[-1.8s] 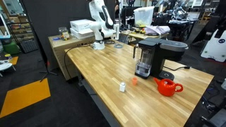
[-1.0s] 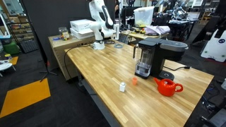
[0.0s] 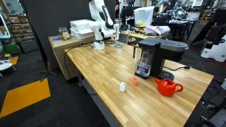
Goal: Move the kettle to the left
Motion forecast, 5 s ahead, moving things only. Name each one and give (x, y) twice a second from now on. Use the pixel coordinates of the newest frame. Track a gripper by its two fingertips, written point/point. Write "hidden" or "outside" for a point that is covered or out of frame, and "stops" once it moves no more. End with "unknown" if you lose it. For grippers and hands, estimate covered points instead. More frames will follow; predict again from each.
gripper: (215, 44)/(208, 48) (215, 45)/(208, 49) (211, 43)/(205, 47) (207, 47)/(203, 53) (207, 47)/(203, 53) (205, 49)/(204, 55) (205, 52)/(205, 59) (203, 53)/(205, 60) (199, 57)/(203, 65) (199, 57)/(203, 65) (200, 62)/(205, 70)

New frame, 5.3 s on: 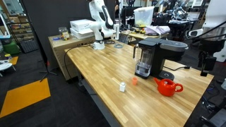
gripper: (199, 67)/(203, 75) (195, 69)/(198, 77) (196, 70)/(198, 78) (194, 75)/(196, 83) (193, 75)/(194, 84) (193, 75)/(194, 84) (191, 78)/(192, 87) (188, 83)/(187, 93) (186, 84)/(184, 93) (185, 82)/(183, 91) (183, 80)/(180, 88)

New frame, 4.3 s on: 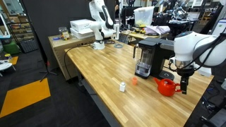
red teapot kettle: (167, 87) (167, 87) (167, 87) (167, 87) (167, 87) (167, 87) (167, 87) (167, 86) (167, 86) (165, 88) (161, 90)
gripper: (186, 84)/(184, 93) (183, 80)/(180, 88) (184, 81)/(181, 89) (182, 81)/(180, 90) (180, 81)/(178, 89) (180, 82)/(178, 90) (180, 86)/(179, 91) (180, 88)/(179, 89) (180, 89)/(179, 91) (180, 92)/(180, 94) (174, 91)/(174, 93)

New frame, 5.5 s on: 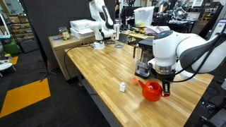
red teapot kettle: (153, 91) (147, 95) (145, 100) (143, 104) (142, 108) stops
gripper: (166, 92)/(166, 94) (161, 95)/(161, 98) (157, 99)/(157, 102) (155, 101)/(156, 104) (156, 106)/(156, 109) (155, 107)/(156, 109) (155, 106)/(155, 109) (154, 104)/(156, 111) (153, 102)/(156, 115) (153, 97)/(156, 111) (163, 87)/(167, 102)

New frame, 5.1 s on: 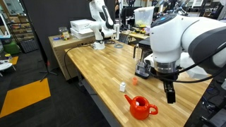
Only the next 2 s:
gripper: (165, 87)/(169, 101) (188, 81)/(189, 94) (210, 84)/(204, 94) (214, 79)/(202, 85) (215, 79)/(201, 82)

